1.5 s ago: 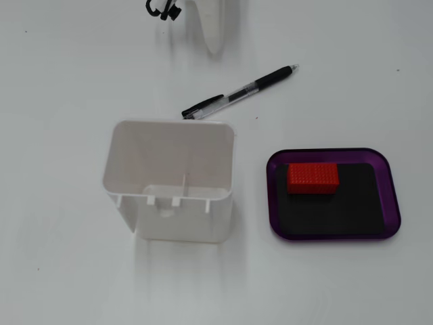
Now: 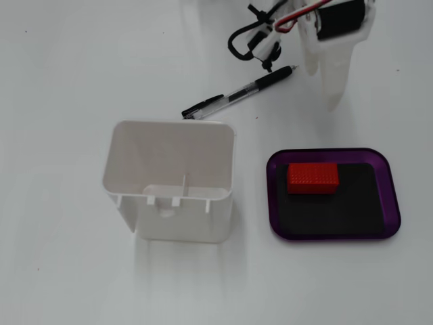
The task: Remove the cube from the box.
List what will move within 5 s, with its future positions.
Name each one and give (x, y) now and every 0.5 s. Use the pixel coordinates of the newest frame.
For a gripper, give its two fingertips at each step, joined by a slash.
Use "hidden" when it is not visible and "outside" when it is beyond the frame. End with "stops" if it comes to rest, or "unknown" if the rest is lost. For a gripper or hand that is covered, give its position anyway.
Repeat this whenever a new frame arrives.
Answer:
red block: (313, 178) (313, 178) (313, 178) (313, 178) (313, 178) (313, 178) (312, 176) (311, 169) (322, 152) (325, 99) (298, 26)
white robot gripper: (331, 110)/(312, 74) (329, 148)/(313, 110) (326, 187)/(314, 146) (323, 201)/(313, 159) (320, 199)/(311, 159) (318, 198)/(310, 158) (316, 195)/(309, 159) (311, 190)/(307, 161) (322, 175)/(315, 145) (326, 122)/(317, 94) (300, 47)/(294, 24)

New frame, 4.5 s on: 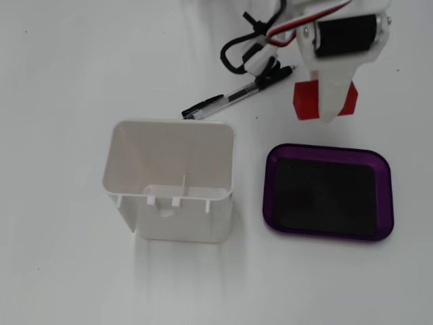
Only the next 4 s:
red block: (325, 99) (298, 26) (225, 51) (226, 55) (227, 62) stops
white robot gripper: (326, 122)/(317, 94) (300, 47)/(294, 24) (224, 68)/(223, 49) (225, 71)/(223, 49) (224, 77)/(223, 51) outside (203, 59)/(204, 49) (205, 53)/(206, 49) (205, 53)/(206, 49)

